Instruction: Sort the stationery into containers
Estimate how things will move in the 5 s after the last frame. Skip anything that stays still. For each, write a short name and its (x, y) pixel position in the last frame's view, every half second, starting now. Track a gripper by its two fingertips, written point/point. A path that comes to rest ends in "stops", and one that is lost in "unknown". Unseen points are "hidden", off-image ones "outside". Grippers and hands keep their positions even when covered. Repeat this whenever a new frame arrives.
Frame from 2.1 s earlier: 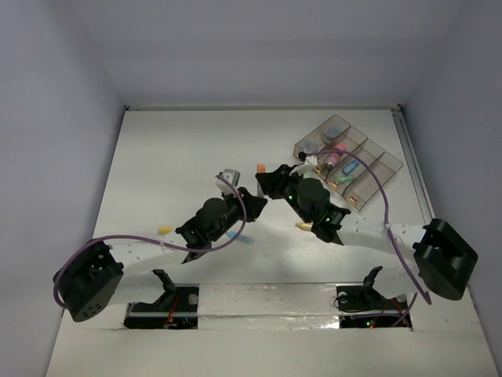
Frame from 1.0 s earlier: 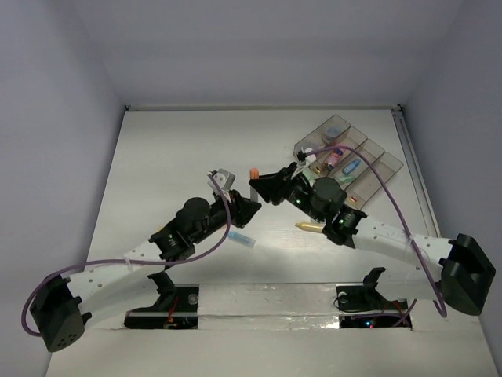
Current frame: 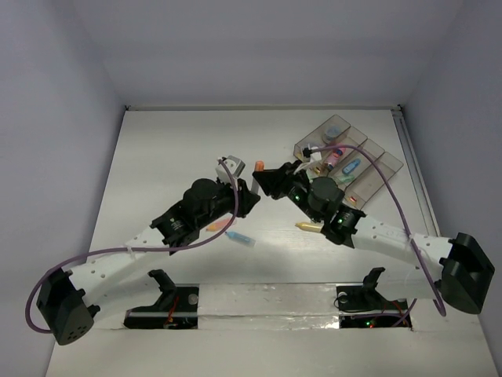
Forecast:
orange-capped gray highlighter: (256, 178) (254, 158) (291, 145) (362, 155) (380, 173) hidden hidden (362, 185) stops
left gripper: (260, 197)/(255, 193) (262, 176)/(255, 172) (296, 165)/(290, 161) (358, 174)/(354, 167) (376, 185)/(373, 178) (371, 187)/(369, 168) (307, 152)/(290, 140) (249, 141)/(222, 135) (201, 167)/(172, 166) (169, 185)/(137, 188) (175, 186)/(144, 187)
right gripper: (253, 173)/(258, 177) (266, 191)/(282, 206) (303, 184)/(321, 212) (358, 167)/(370, 207) (358, 171)/(371, 209) (354, 173)/(367, 211) (304, 188)/(319, 216) (253, 206)/(270, 223) (201, 229)/(218, 236) (163, 244)/(181, 244) (164, 239)/(180, 240)

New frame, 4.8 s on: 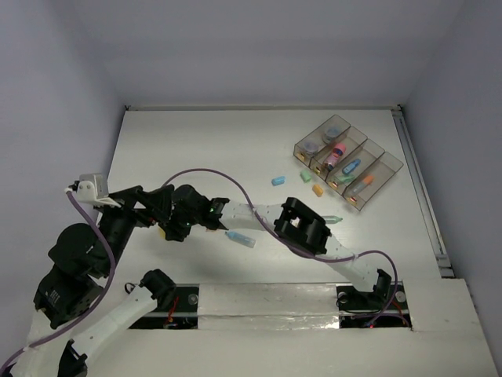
yellow cap: (163, 232) hidden hidden hidden hidden hidden hidden hidden (153, 210) (174, 182) (210, 177)
left gripper: (173, 185)/(142, 187) (177, 187)/(146, 188) (181, 187)/(150, 187) (184, 187)/(153, 186) (184, 198)/(154, 184) (173, 205)/(152, 186) (159, 201)/(146, 194) (156, 205)/(145, 206) (156, 206)/(150, 209) (175, 183)/(172, 175) (212, 177)/(208, 168)
right gripper: (166, 239)/(181, 240) (161, 238)/(178, 241) (167, 233)/(183, 239) (177, 226)/(192, 235) (188, 204)/(199, 204) (210, 177)/(215, 166) (238, 170)/(242, 153) (246, 173)/(251, 156) (255, 170)/(260, 155) (271, 151)/(280, 141) (288, 173)/(301, 170)

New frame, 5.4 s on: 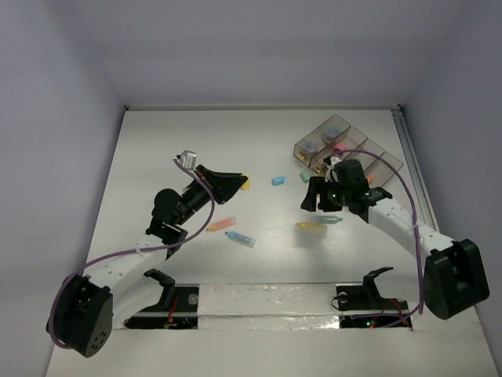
yellow cap: (245, 182) (240, 186) (240, 188) (240, 188) (239, 187) (235, 183) (230, 177) (232, 173) (235, 178) stops
yellow highlighter: (311, 227) (311, 227) (311, 227) (309, 227) (305, 227) (293, 224) (274, 220) (244, 202) stops
left gripper: (248, 178)/(242, 174) (243, 183)/(238, 178) (243, 184)/(237, 180) (242, 185)/(237, 181) (241, 183)/(235, 179) (236, 178)/(232, 175) (230, 172)/(227, 170) (231, 167)/(228, 165) (235, 173)/(231, 170) stops
right gripper: (301, 207)/(319, 209) (303, 217)/(322, 216) (302, 220)/(322, 220) (296, 233)/(316, 230) (296, 237)/(310, 235) (289, 232)/(298, 234) (273, 228)/(280, 234) (243, 208)/(251, 212) stops

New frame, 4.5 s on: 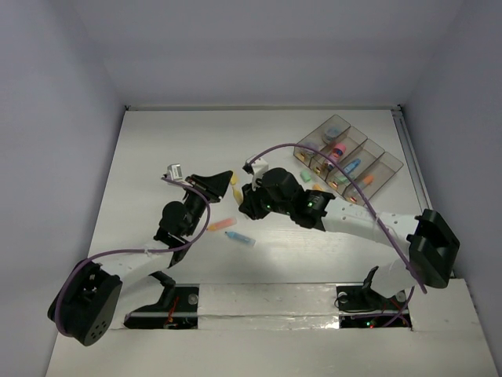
yellow cap: (233, 177) (235, 180) (236, 182) (239, 186) (242, 188) (247, 187) (251, 186) (253, 187) (255, 184) (258, 184) (264, 167)
yellow highlighter: (240, 201) (241, 200) (242, 200) (244, 201) (247, 201) (253, 198) (258, 197) (261, 198) (264, 195) (267, 195) (269, 180)
left gripper: (233, 173)/(230, 170) (235, 174)/(231, 172) (236, 177)/(233, 175) (239, 181)/(235, 179) (242, 182)/(238, 181) (246, 182)/(242, 181) (250, 182)/(246, 181) (252, 182)/(248, 181) (255, 179)/(251, 178) (258, 181)/(254, 179) (251, 188)/(243, 186)
right gripper: (239, 208)/(247, 212) (239, 207)/(248, 211) (240, 207)/(249, 211) (242, 208)/(250, 212) (246, 207)/(254, 211) (252, 205)/(261, 208) (258, 204)/(267, 207) (261, 204)/(270, 207) (264, 201)/(273, 203) (266, 201)/(276, 204) (266, 186)/(276, 188)

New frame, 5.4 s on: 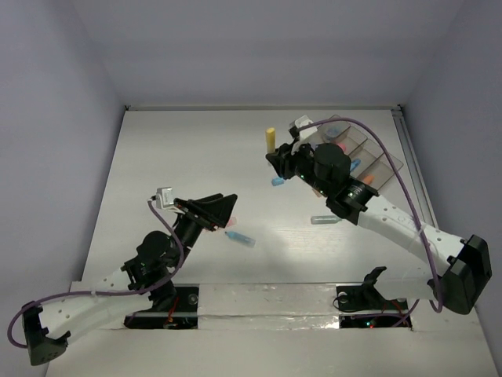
yellow cap: (271, 135) (355, 124) hidden hidden hidden hidden (377, 187) (377, 187) (377, 187) (377, 187) hidden
yellow highlighter: (271, 151) (349, 135) hidden (362, 187) hidden hidden (370, 194) (370, 194) (370, 194) hidden hidden
green highlighter: (326, 220) (326, 220) (326, 220) (326, 220) (326, 220) (326, 219) (325, 217) (319, 215) (315, 218) (315, 221) (315, 222)
left gripper: (237, 196)/(222, 194) (248, 208)/(228, 201) (257, 221)/(237, 208) (259, 222)/(238, 209) (264, 225)/(243, 211) (265, 225)/(245, 212) stops
right gripper: (266, 156)/(275, 157) (345, 149)/(352, 150) (368, 174)/(373, 179) (360, 176)/(374, 189) (339, 187)/(355, 201) (322, 212)/(340, 224) (315, 209)/(330, 219) (309, 210)/(321, 215) (303, 213)/(316, 216) (304, 216)/(317, 215) (305, 220)/(318, 218)

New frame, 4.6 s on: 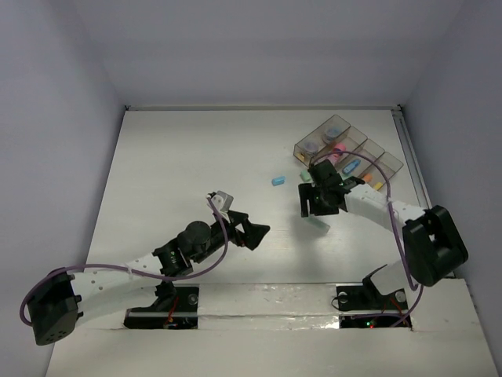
green highlighter: (315, 221) (315, 222) (313, 219) (304, 208) (278, 196) (274, 199) (274, 198) (271, 195) (257, 187) (242, 184) (242, 185)
left gripper: (270, 227)/(248, 214) (269, 226)/(247, 213) (270, 226)/(248, 214) (274, 228)/(255, 215) (278, 213)/(258, 201) (279, 210)/(263, 197) (282, 207)/(267, 196) (278, 205)/(268, 200) (265, 199)/(258, 196) (251, 196)/(244, 193) (251, 196)/(244, 194)
right gripper: (303, 217)/(316, 215) (306, 221)/(318, 219) (306, 220)/(318, 218) (299, 207)/(309, 206) (272, 192)/(281, 196) (269, 197)/(278, 201) (269, 196)/(278, 200) (269, 193)/(283, 201) (276, 191)/(295, 198) (292, 186)/(304, 185) (293, 179)/(304, 178)

